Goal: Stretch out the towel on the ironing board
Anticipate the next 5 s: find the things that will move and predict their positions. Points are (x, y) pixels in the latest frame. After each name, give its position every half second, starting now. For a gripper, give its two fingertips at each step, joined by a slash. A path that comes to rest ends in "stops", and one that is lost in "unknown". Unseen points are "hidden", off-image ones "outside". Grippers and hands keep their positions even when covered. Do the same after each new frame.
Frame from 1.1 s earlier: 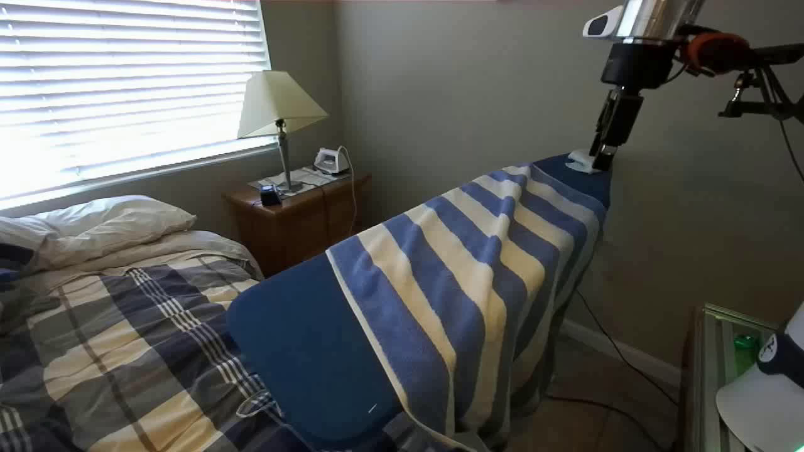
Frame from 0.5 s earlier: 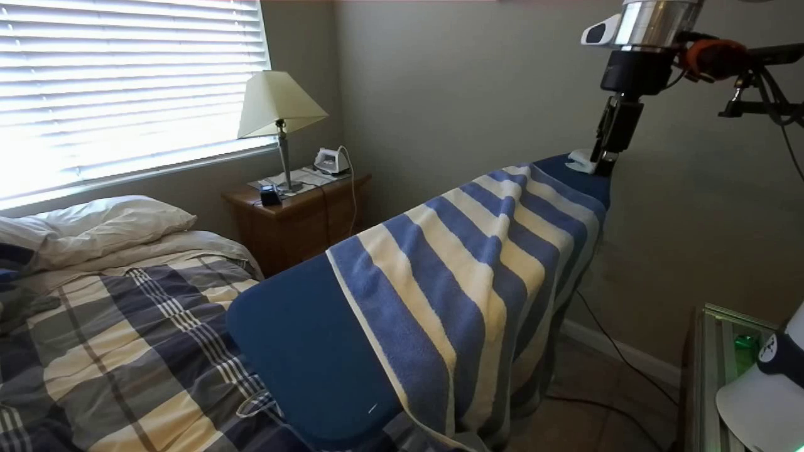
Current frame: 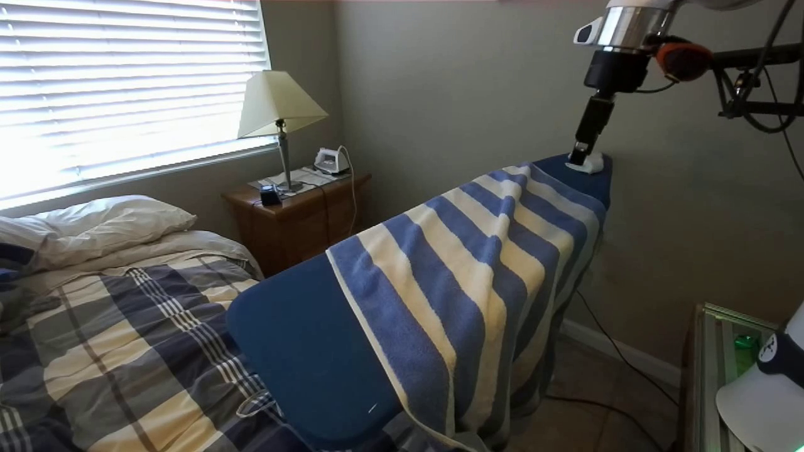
blue and white striped towel: (475, 284) (475, 284) (475, 284) (475, 284) (475, 284) (475, 284) (475, 284) (475, 284) (474, 283) (472, 280) (480, 268)
gripper: (583, 154)/(575, 164) (562, 158)/(542, 167) (542, 158)/(518, 166) (531, 164)/(507, 172) (529, 164)/(505, 172) (522, 170)/(497, 176) (517, 174)/(495, 180) (507, 179)/(498, 181) (499, 176)/(498, 176) (485, 161)/(484, 162) (476, 148)/(475, 148)

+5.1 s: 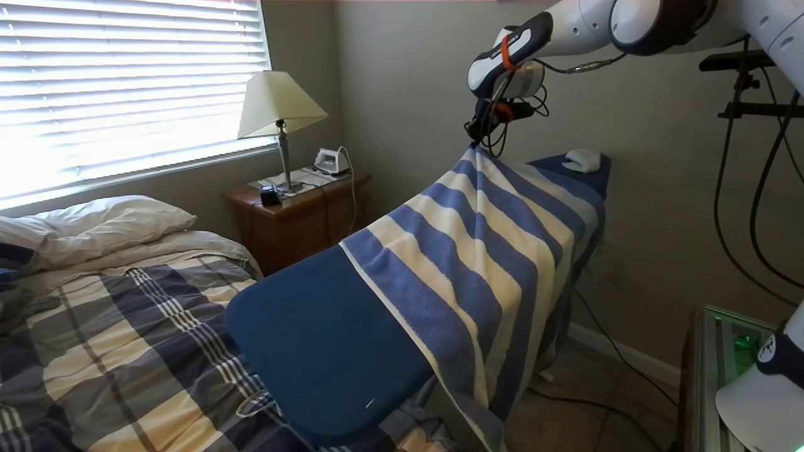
gripper: (476, 146)/(475, 146) (463, 137)/(462, 137) (463, 137)/(462, 138) (448, 142)/(447, 142) (442, 143)/(441, 144) (447, 144)/(441, 145) (462, 146)/(445, 150) (502, 141)/(478, 143) (502, 131)/(482, 129) (501, 131)/(481, 130) (512, 144)/(493, 142)

